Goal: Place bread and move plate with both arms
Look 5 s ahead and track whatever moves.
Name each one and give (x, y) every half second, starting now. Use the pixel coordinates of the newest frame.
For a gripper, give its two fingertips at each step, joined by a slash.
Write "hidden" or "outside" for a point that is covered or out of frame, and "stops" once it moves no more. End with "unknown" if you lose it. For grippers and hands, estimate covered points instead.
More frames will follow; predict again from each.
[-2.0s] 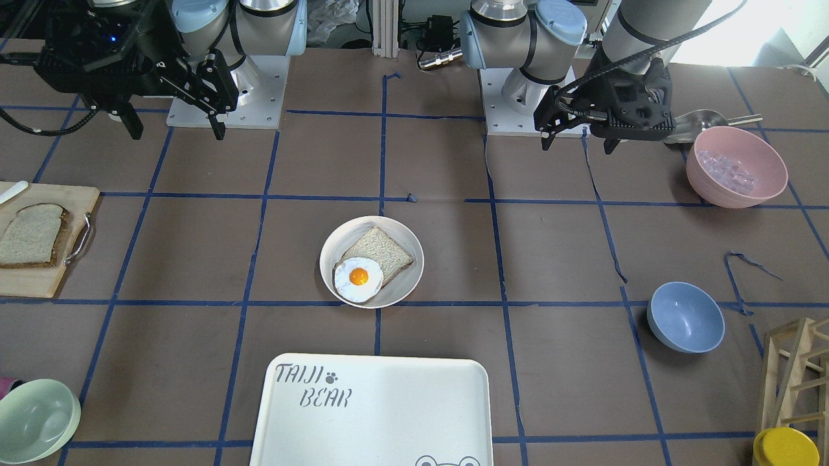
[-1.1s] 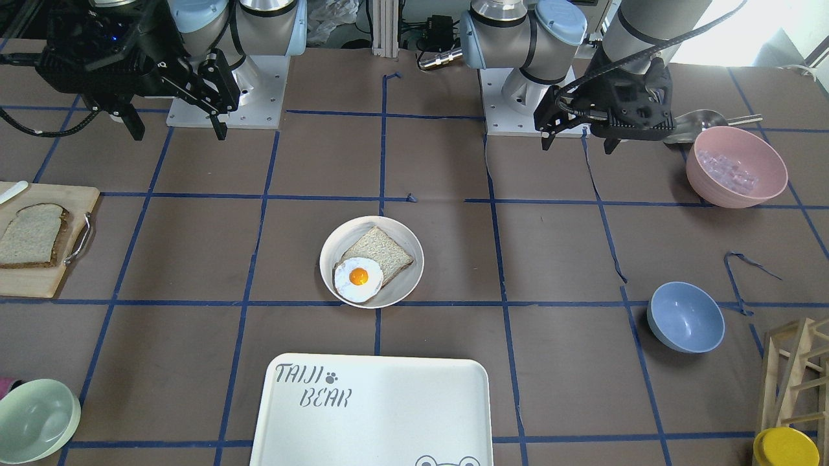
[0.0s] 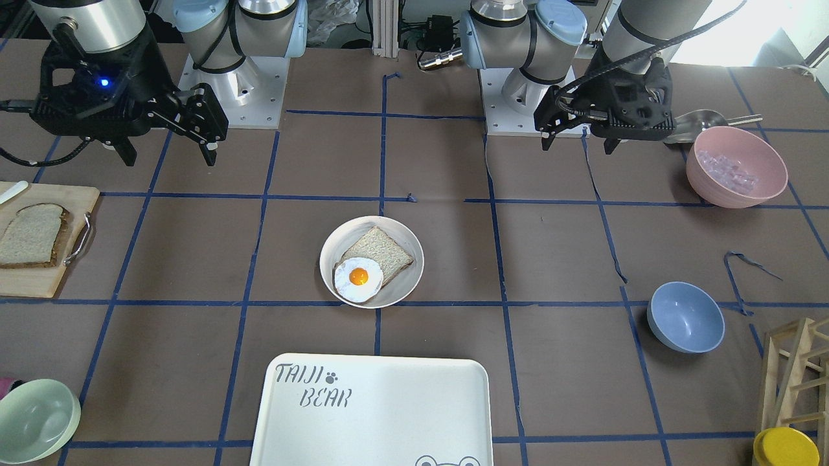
robot's right gripper: (211, 160)/(137, 160) (203, 159)/(130, 156) (195, 158)/(123, 155) (197, 157)/(124, 154) (199, 157)/(127, 155) (188, 166)/(115, 162) (94, 191)/(27, 179) (49, 227)/outside (56, 247)/(6, 242) (59, 248)/(13, 244) (60, 244)/(19, 240)

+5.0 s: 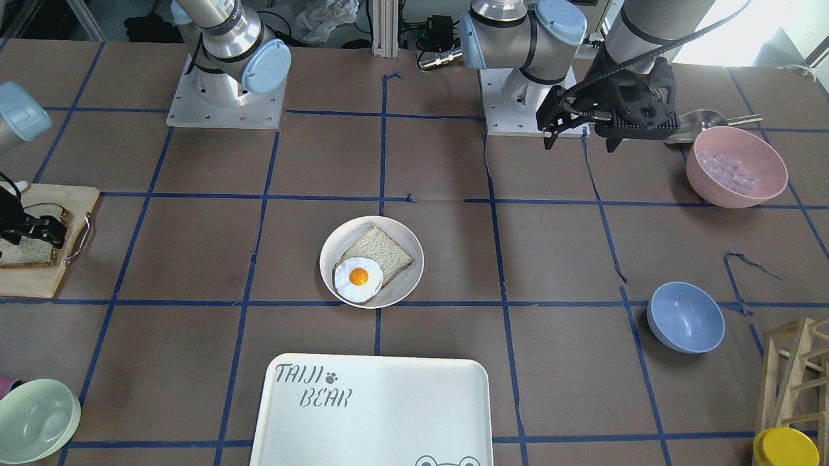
bread slice with dark crust: (29, 236) (22, 234) (14, 234) (8, 236) (2, 242) (9, 254) (16, 263) (136, 263) (260, 260) (323, 255) (346, 256)
robot's right gripper: (60, 244)/(19, 241) (52, 240)/(24, 237) (39, 235)/(33, 235) (28, 237)/(24, 236) (18, 241)/(17, 241) (3, 241)/(2, 241) outside (131, 242)/(130, 242) (272, 226)/(271, 226) (340, 222)/(340, 222) (362, 229)/(362, 229)

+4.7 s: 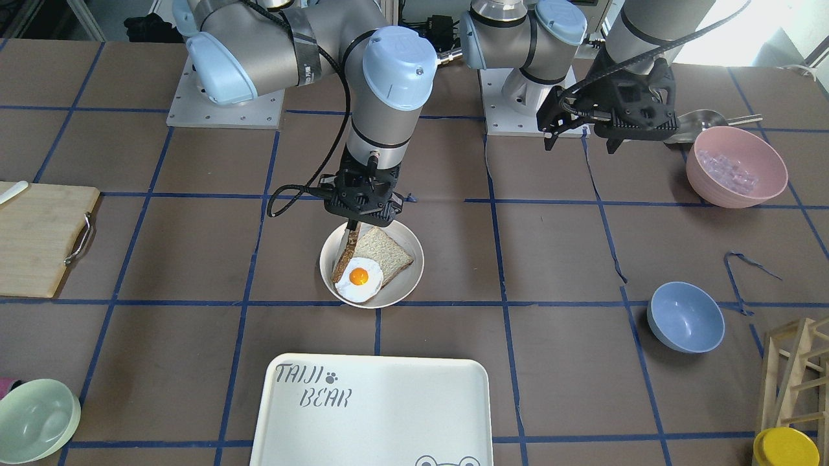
bread slice with dark crust: (346, 254) (346, 258) (347, 262) (357, 264) (369, 267) stops
robot's left gripper: (606, 149)/(548, 146) (605, 149)/(548, 147) (606, 149)/(548, 147) (606, 149)/(549, 147) (603, 154)/(546, 152) (603, 165)/(547, 162) (588, 194)/(532, 190) (530, 231)/(477, 223) (478, 251)/(437, 243) (453, 257)/(424, 252) (440, 263)/(414, 259)
robot's right gripper: (351, 223)/(350, 223) (363, 235)/(362, 235) (361, 239)/(360, 239) (376, 244)/(376, 244) (389, 252)/(376, 248) (356, 269)/(304, 259) (264, 240)/(199, 240) (236, 186)/(165, 189) stops

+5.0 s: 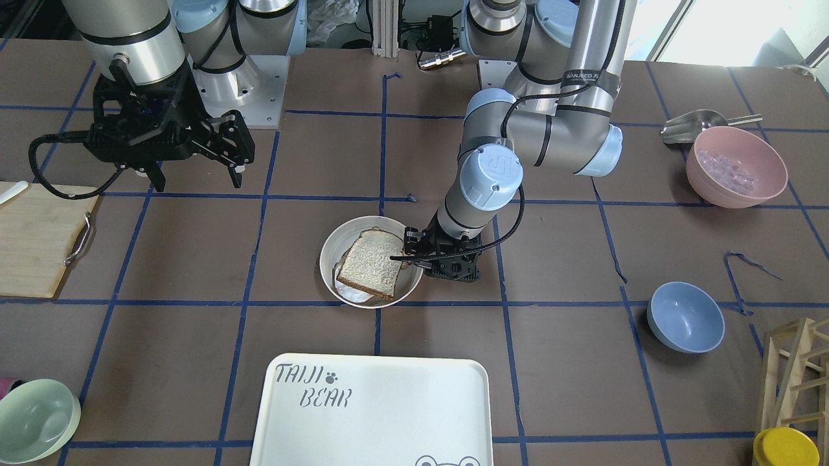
bread slice with dark crust: (372, 263) (370, 263) (370, 263) (372, 266) (376, 272) (398, 309) (398, 362) (394, 408) (386, 417) (378, 425) (377, 426)
round white plate: (372, 261) (371, 261) (371, 262) (374, 265) (377, 271) (396, 309) (394, 362) (388, 406) (378, 413) (369, 420) (368, 421)
pale bread slice: (377, 256) (376, 257) (376, 258) (378, 261) (382, 269) (402, 306) (399, 360) (394, 405) (385, 413) (376, 420) (376, 421)
fried egg: (359, 278) (358, 279) (358, 281) (360, 285) (364, 293) (384, 337) (383, 394) (378, 442) (369, 448) (361, 454) (360, 454)
robot's left gripper: (442, 263)/(415, 258) (431, 263)/(406, 259) (420, 263)/(418, 262) (425, 263)/(423, 263) (432, 266)/(430, 265) (454, 296)/(452, 296) (456, 348)/(454, 349) (443, 391)/(441, 391) (429, 406)/(427, 407) (430, 407)/(421, 409) (465, 390)/(424, 396)

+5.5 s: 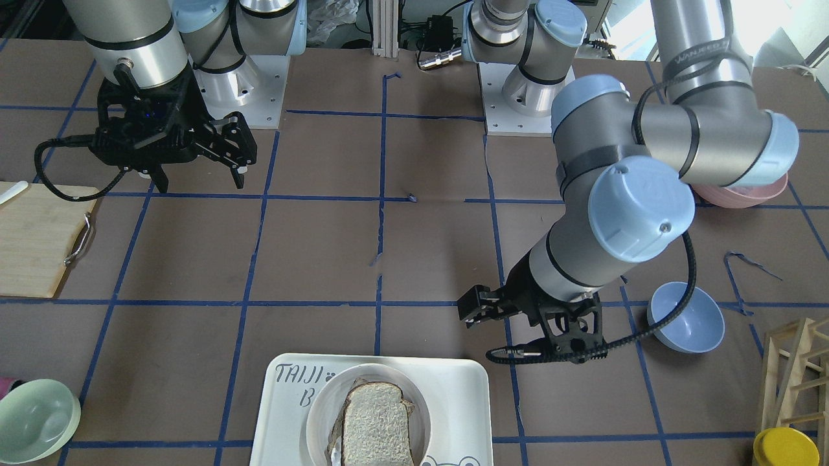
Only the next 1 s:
robot's left gripper: (528, 320)/(471, 323) (565, 234)/(504, 234) (569, 185)/(509, 185)

